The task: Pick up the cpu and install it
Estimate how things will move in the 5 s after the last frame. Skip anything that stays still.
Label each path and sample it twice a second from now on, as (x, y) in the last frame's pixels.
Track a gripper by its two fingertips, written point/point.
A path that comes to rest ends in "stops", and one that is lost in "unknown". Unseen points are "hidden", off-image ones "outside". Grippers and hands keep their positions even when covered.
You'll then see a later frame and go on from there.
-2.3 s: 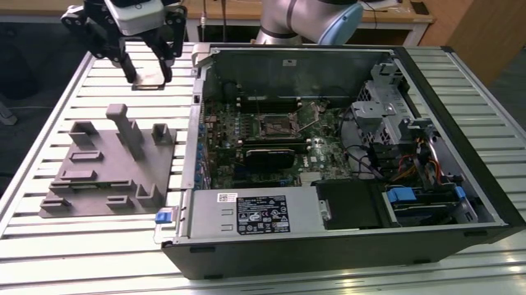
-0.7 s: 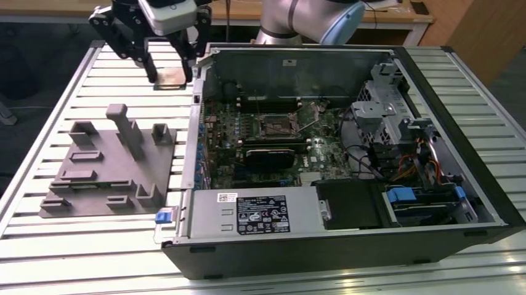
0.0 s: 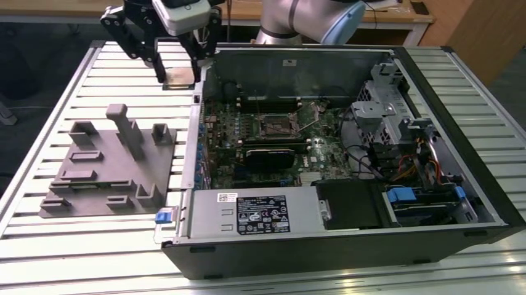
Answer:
square silver CPU chip: (178, 78) (185, 77) (192, 77) (198, 78) (205, 77) (211, 77) (218, 77) (225, 77) (231, 77) (238, 77) (244, 77)
gripper: (199, 86)/(169, 87) (205, 86)/(175, 87) (211, 86)/(181, 87) (217, 86)/(188, 86) (223, 86)/(194, 86) (229, 85)/(200, 86) (235, 85)/(206, 86) (242, 85)/(213, 86) (248, 85)/(219, 86) (254, 85)/(225, 86) (260, 85)/(231, 86)

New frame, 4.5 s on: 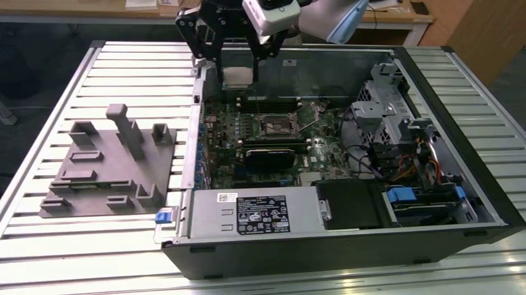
square silver CPU chip: (238, 77) (244, 77) (250, 77) (257, 77) (264, 77) (271, 77) (278, 77) (285, 77) (293, 78) (298, 83) (300, 87)
gripper: (254, 85)/(225, 86) (260, 85)/(231, 86) (266, 85)/(237, 86) (273, 85)/(244, 86) (279, 85)/(251, 86) (285, 85)/(257, 85) (291, 85)/(263, 85) (298, 84)/(270, 85) (306, 86)/(278, 86) (311, 90)/(284, 91) (312, 94)/(286, 95)

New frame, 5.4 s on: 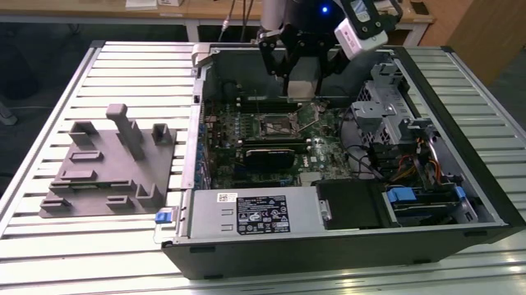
square silver CPU chip: (301, 91) (300, 95) (300, 96) (299, 96) (298, 96) (296, 96) (296, 98) (294, 98) (293, 98) (290, 99) (288, 99)
gripper: (312, 97)/(286, 98) (312, 101)/(286, 102) (311, 102)/(285, 102) (310, 101)/(285, 102) (309, 101)/(284, 102) (308, 101)/(283, 102) (306, 103)/(282, 103) (306, 103)/(282, 104) (304, 104)/(280, 105) (301, 104)/(278, 105) (298, 104)/(275, 105)

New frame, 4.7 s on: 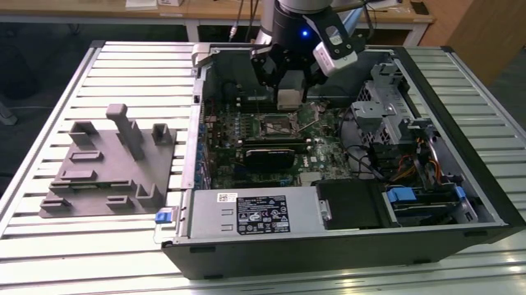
gripper: (300, 104)/(276, 105) (297, 104)/(274, 105) (295, 104)/(273, 104) (294, 103)/(272, 104) (293, 104)/(271, 105) (292, 106)/(270, 107) stops

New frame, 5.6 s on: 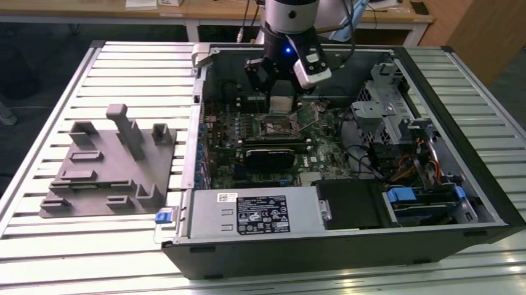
gripper: (291, 110)/(270, 109) (292, 111)/(270, 109) (292, 112)/(271, 108) (292, 113)/(271, 108) (292, 114)/(272, 108) (292, 115)/(273, 108) (292, 116)/(273, 108) (291, 118)/(274, 108) stops

